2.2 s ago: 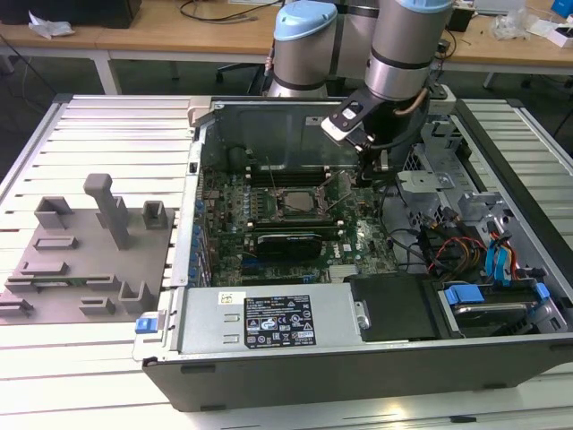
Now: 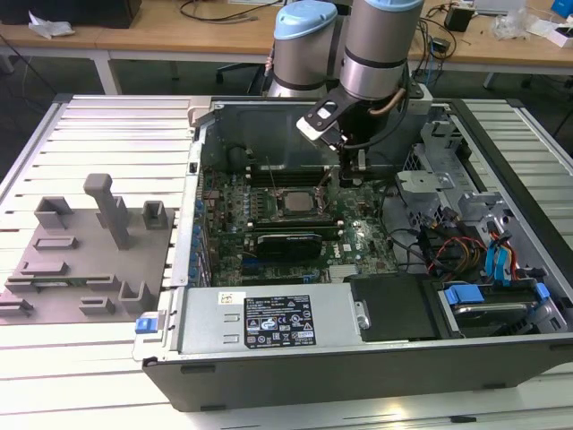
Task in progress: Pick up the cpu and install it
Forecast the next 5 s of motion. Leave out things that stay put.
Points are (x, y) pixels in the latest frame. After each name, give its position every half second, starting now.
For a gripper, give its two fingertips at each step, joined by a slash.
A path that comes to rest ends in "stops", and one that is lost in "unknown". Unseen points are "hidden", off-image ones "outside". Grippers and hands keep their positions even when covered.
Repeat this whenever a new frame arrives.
metal CPU socket retention frame: (326, 185) (325, 185) (322, 185) (320, 185) (312, 191) (304, 197) (300, 201) stops
gripper: (343, 186)/(343, 185) (343, 186)/(343, 185) (339, 186)/(339, 185) (332, 185)/(332, 185) (331, 185)/(331, 185) (329, 186)/(329, 185) (329, 186)/(329, 186) (320, 187)/(320, 186) (314, 189)/(314, 188) (306, 191)/(306, 191) (306, 192)/(306, 191)

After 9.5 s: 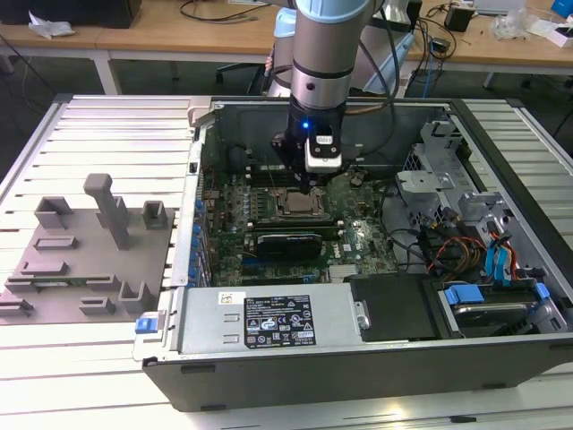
gripper: (306, 192)/(305, 192) (305, 192)/(305, 192) (305, 192)/(305, 192) (305, 192)/(305, 192) (305, 192)/(305, 192) (305, 192)/(305, 192) (305, 193)/(305, 193) (304, 194)/(304, 194) (299, 194)/(299, 194) (293, 196)/(293, 196) (288, 200)/(288, 200)

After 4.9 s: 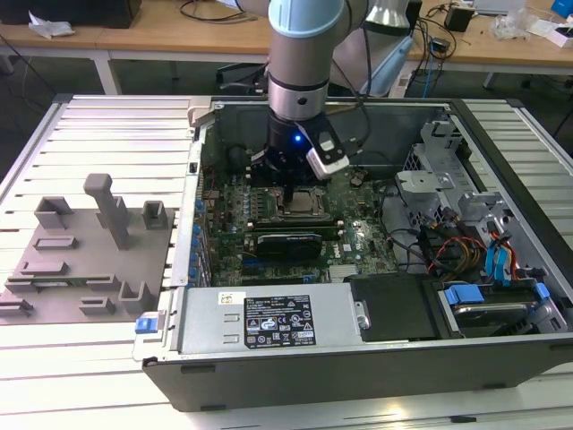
gripper: (289, 199)/(288, 199) (284, 201)/(284, 201) (281, 204)/(281, 204) (280, 204)/(280, 204) (280, 203)/(280, 203) (281, 201)/(280, 201) (281, 196)/(281, 196) (281, 194)/(281, 194) (283, 194)/(283, 194) (291, 194)/(291, 194) (300, 194)/(300, 194)

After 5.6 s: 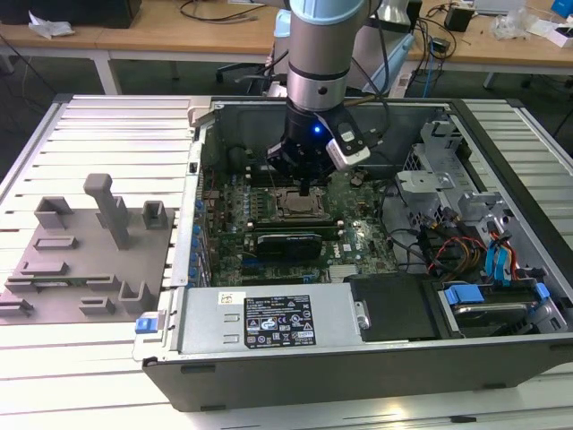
gripper: (304, 194)/(303, 194) (303, 194)/(302, 194) (302, 194)/(302, 194) (302, 194)/(302, 194) (302, 192)/(302, 192) (303, 188)/(302, 188) (303, 184)/(303, 184) (303, 184)/(303, 184) (299, 184)/(299, 184) (290, 184)/(290, 184) (276, 184)/(276, 184)

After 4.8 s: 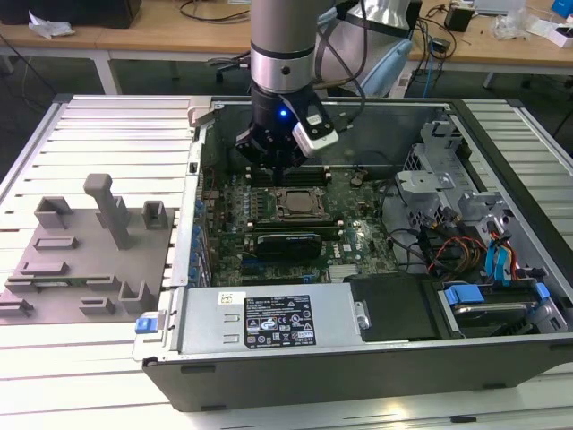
thin metal socket lever: (271, 175) (271, 175) (271, 175) (271, 175) (275, 175) (278, 175) (281, 175) (285, 175) (289, 177) (293, 180) (294, 181)
gripper: (281, 184)/(280, 184) (268, 184)/(268, 184) (264, 178)/(263, 178) (260, 177)/(259, 177) (259, 169)/(258, 169) (259, 166)/(258, 166) (262, 166)/(262, 166) (273, 166)/(273, 166) (284, 167)/(284, 167) (285, 169)/(284, 169) (292, 176)/(291, 176)

